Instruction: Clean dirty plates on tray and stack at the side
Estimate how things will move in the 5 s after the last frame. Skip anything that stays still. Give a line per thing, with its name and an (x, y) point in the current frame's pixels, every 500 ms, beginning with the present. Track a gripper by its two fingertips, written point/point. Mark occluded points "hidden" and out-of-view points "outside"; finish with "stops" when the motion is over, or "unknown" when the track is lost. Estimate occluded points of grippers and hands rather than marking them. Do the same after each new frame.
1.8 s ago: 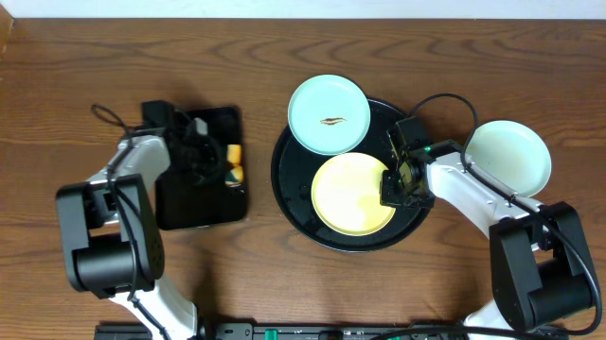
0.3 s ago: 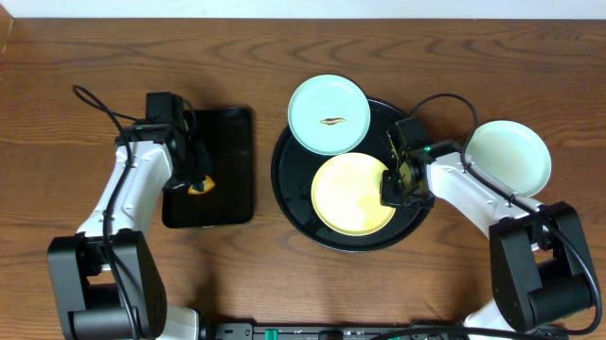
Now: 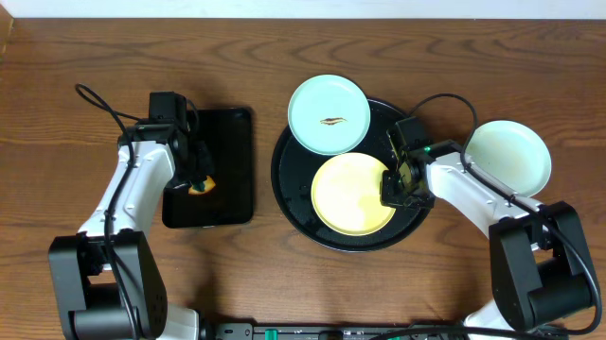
yellow plate: (353, 194) (353, 194) (353, 194) (380, 178) (398, 163) (402, 151) (404, 143) (407, 140) (409, 142) (475, 146) (504, 153)
robot's right gripper: (393, 201)/(395, 202) (393, 201)/(393, 201) (395, 201)/(395, 201) (423, 170)/(423, 170) (442, 149)/(442, 149) (433, 138)/(433, 138) (433, 128)/(433, 128) (434, 121)/(434, 121) (439, 129)/(439, 129) (513, 142)/(513, 142) (574, 165)/(574, 165)

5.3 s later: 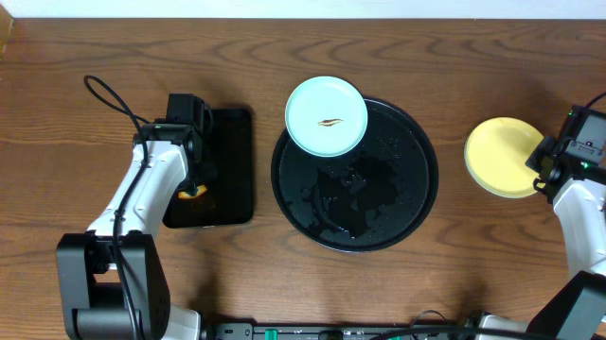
light blue plate: (326, 116) (326, 116) (326, 116) (327, 116) (337, 139) (348, 161) (356, 180) (355, 184) (350, 188) stops
green and yellow sponge: (193, 182) (193, 182) (194, 183) (194, 183) (231, 174) (268, 164) (308, 160) (360, 178) (365, 188) (356, 187) (340, 185)
robot's left gripper: (187, 180)/(190, 179) (187, 180)/(190, 179) (189, 180)/(191, 179) (189, 179)/(191, 179) (189, 180)/(191, 179) (228, 171)/(229, 170) (311, 164)/(312, 164) (356, 181)/(358, 181) (368, 190)/(369, 190) (351, 190)/(353, 190) (334, 188)/(336, 188)
robot's right gripper: (554, 155)/(570, 164) (451, 129)/(468, 135) (373, 135)/(392, 136) (359, 139)/(368, 141) (364, 145)/(364, 145) (392, 154)/(392, 154) (397, 172)/(397, 172) (395, 178)/(395, 178) (389, 180)/(389, 180) stops

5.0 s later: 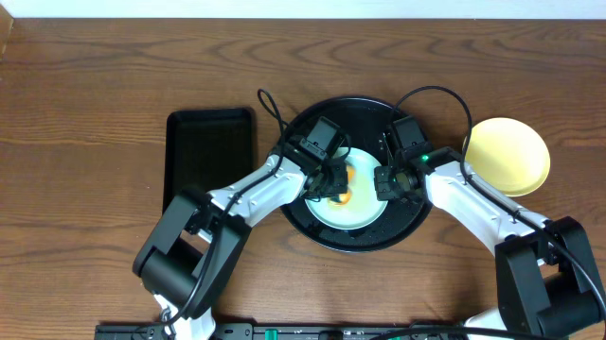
green and yellow sponge: (340, 185) (308, 173) (254, 151) (230, 180) (228, 180) (228, 180) (226, 181) (221, 183) (220, 176) (218, 170) (217, 170)
robot's left gripper: (334, 188)/(336, 188) (309, 178)/(311, 178) (234, 150)/(236, 148) (218, 173)/(222, 161) (210, 152)/(229, 143) (209, 159)/(230, 161) (212, 166)/(232, 169) (219, 174)/(221, 174) (204, 156)/(206, 155) (199, 156)/(208, 146) (192, 141)/(208, 142)

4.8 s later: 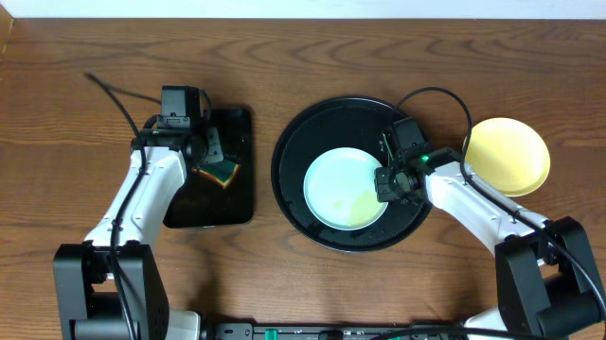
robot's left gripper: (196, 151)/(211, 148) (193, 137)/(212, 140) (170, 154)/(189, 155) (172, 154)/(190, 154) (172, 171)/(191, 171) (172, 149)/(192, 147) (185, 139)/(204, 137) (179, 163)/(197, 161) (179, 189)/(196, 187) (198, 170)/(213, 167) (211, 182)/(223, 180)

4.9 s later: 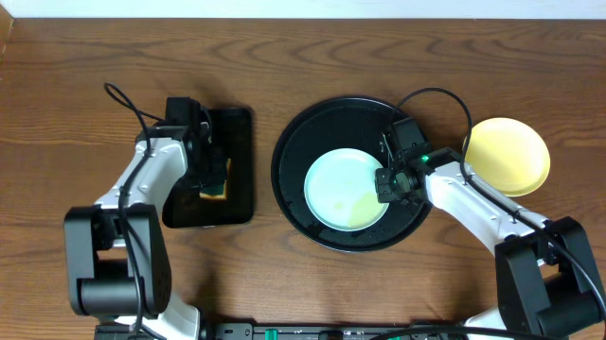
light blue plate: (346, 188) (346, 188) (347, 190) (351, 185) (356, 180) (382, 160) (384, 147) (381, 144) (384, 141) (428, 137) (490, 141)
robot's right gripper: (390, 188)/(390, 188) (390, 188)/(390, 188) (387, 189)/(396, 188) (386, 192)/(391, 192) (389, 181)/(389, 181) (423, 135)/(423, 135) (413, 122)/(413, 122) (399, 121)/(399, 121) (404, 119)/(404, 119) (463, 124)/(463, 124) (540, 147)/(540, 147)

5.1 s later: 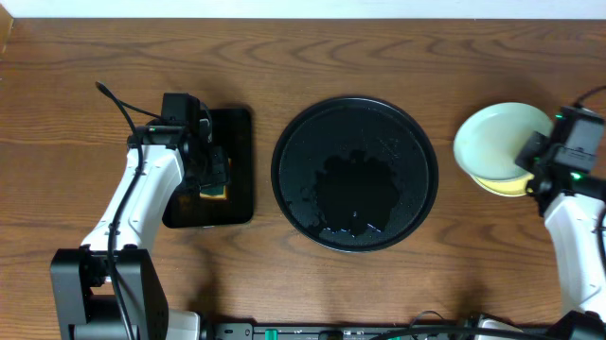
light blue plate: (503, 142) (505, 151) stops
robot's left gripper: (201, 181)/(227, 176) (199, 182)/(229, 175) (190, 171)/(228, 164) (185, 188)/(224, 180) (170, 203)/(213, 197) stops
robot's right gripper: (553, 152)/(553, 152) (549, 148)/(562, 157) (474, 141)/(518, 153) (445, 182)/(490, 188) (447, 194)/(498, 194) (447, 198)/(498, 197) (449, 194)/(501, 192) (447, 182)/(505, 173) (441, 195)/(493, 191) stops

